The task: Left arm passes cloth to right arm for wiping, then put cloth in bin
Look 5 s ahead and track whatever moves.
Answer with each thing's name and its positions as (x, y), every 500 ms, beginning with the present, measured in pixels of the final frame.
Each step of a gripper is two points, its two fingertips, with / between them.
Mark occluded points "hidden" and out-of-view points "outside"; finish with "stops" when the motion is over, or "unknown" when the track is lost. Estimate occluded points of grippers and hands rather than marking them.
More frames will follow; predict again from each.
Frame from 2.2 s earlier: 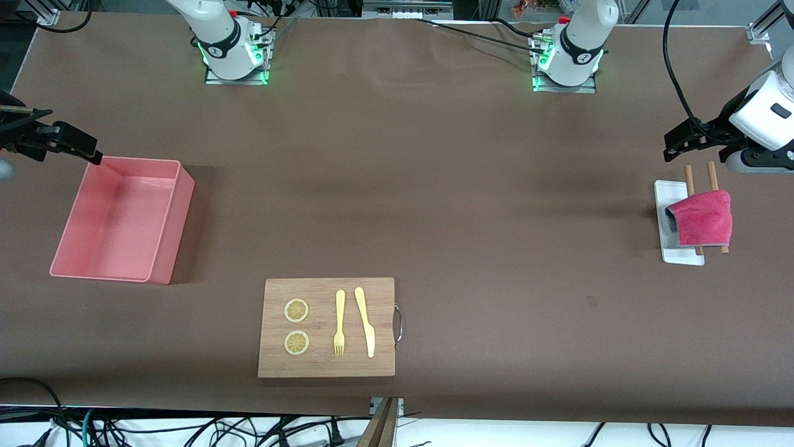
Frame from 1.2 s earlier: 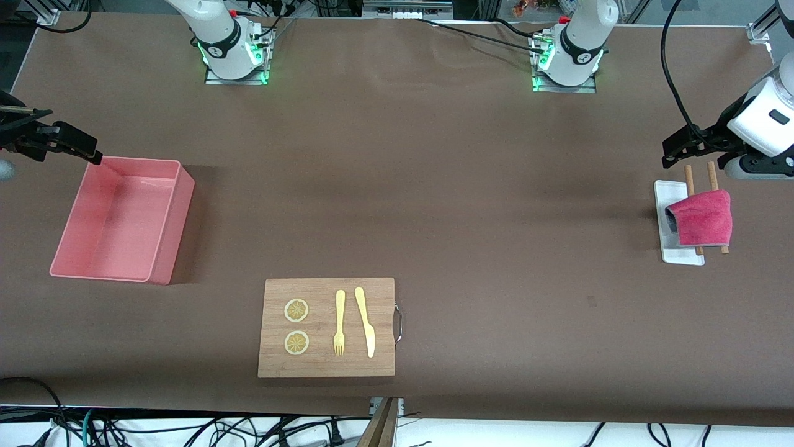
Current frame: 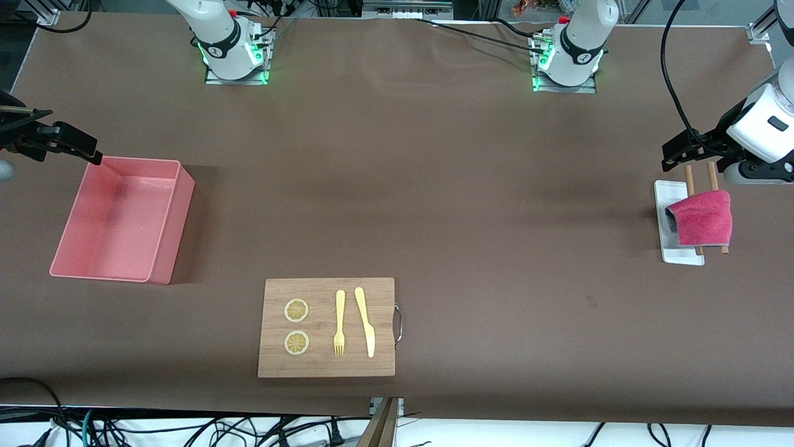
robot's left gripper: (666, 167)/(716, 167) (674, 166)/(725, 165) (714, 170)/(767, 163) (729, 204)/(775, 200) (718, 211)/(755, 210) (711, 213)/(745, 214) (711, 215)/(736, 215) (715, 215)/(731, 216) (720, 217)/(731, 217) (726, 219)/(730, 219) (728, 219)/(728, 219)
robot's right gripper: (46, 157)/(98, 160) (46, 157)/(98, 160) (46, 157)/(98, 160) (46, 157)/(98, 161) (47, 157)/(98, 161) (62, 163)/(112, 165) (89, 163)/(138, 163) (106, 164)/(154, 166) (131, 167)/(176, 175) (180, 188)/(218, 202) (234, 200)/(269, 218)

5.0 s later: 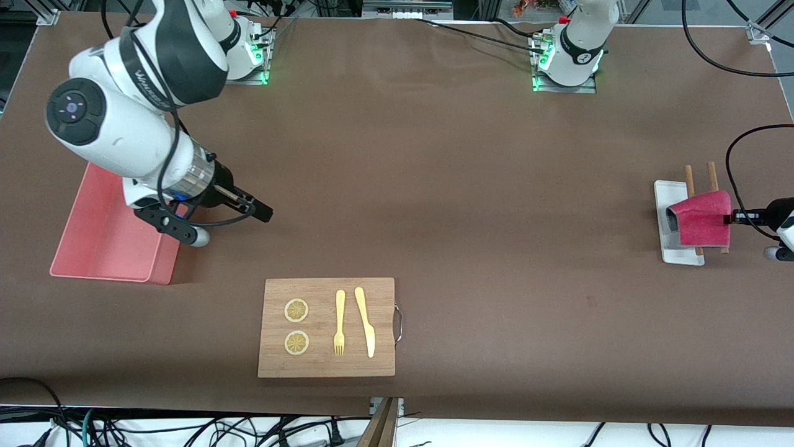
pink cloth: (702, 219) (670, 216) (637, 214) (605, 212) (537, 208) (468, 204) (435, 202) (435, 201) (435, 201) (429, 195) (414, 185)
robot's left gripper: (728, 219)/(728, 219) (737, 215)/(737, 215) (732, 210)/(732, 210) (628, 206)/(628, 206) (509, 185)/(510, 185) (445, 188)/(446, 188) (448, 192)/(448, 192) (447, 193)/(448, 192) (447, 193)/(448, 193) (446, 192)/(446, 191) (412, 168)/(412, 168)
robot's right gripper: (233, 199)/(268, 217) (272, 209)/(302, 231) (294, 209)/(322, 232) (331, 212)/(355, 238) (351, 203)/(377, 227) (360, 196)/(386, 220) (362, 189)/(388, 212) (362, 193)/(388, 218) (370, 193)/(396, 217) (380, 193)/(405, 218) (391, 197)/(414, 221)

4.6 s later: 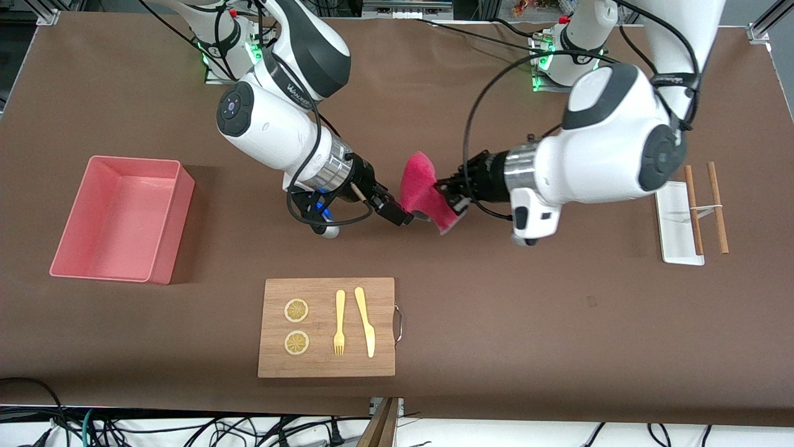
pink cloth: (427, 194) (410, 182) (406, 181) (404, 203) (401, 210) (376, 195) (358, 186) (381, 182) (380, 187) (336, 197) (291, 204)
robot's left gripper: (436, 185)/(436, 185) (413, 170)/(413, 169) (414, 170)/(414, 170) (413, 172)/(415, 169) (414, 173)/(417, 169) (415, 183)/(426, 169) (470, 209)/(498, 177) (594, 163)/(638, 148) (617, 135)/(664, 129) (625, 160)/(671, 155) (599, 164)/(646, 163)
robot's right gripper: (385, 195)/(409, 219) (389, 199)/(412, 224) (393, 210)/(407, 225) (402, 216)/(403, 216) (400, 209)/(400, 210) (364, 196)/(365, 197) (348, 179)/(349, 180) (385, 176)/(386, 177) (369, 183)/(370, 183) (313, 209)/(313, 209) (258, 214)/(258, 214)

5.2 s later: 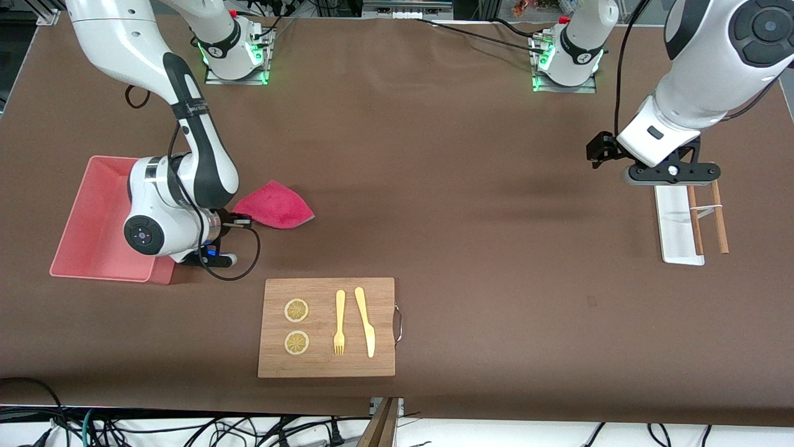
pink cloth: (274, 206) (277, 206) (313, 207) (352, 210) (347, 212) (293, 212) (240, 211) (139, 179) (98, 177) (112, 201) (126, 207)
robot's left gripper: (595, 163)/(643, 164) (632, 159)/(682, 159) (647, 151)/(700, 151) (657, 158)/(712, 158) (656, 157)/(711, 159) (668, 156)/(722, 156) stops
robot's right gripper: (240, 216)/(241, 216) (251, 218)/(251, 219) (319, 215)/(319, 215) (375, 209)/(375, 209) (352, 204)/(352, 205) (268, 217)/(269, 217) (225, 214)/(226, 215) (115, 162)/(116, 162) (55, 167)/(55, 166) (95, 200)/(96, 200) (102, 213)/(121, 212)

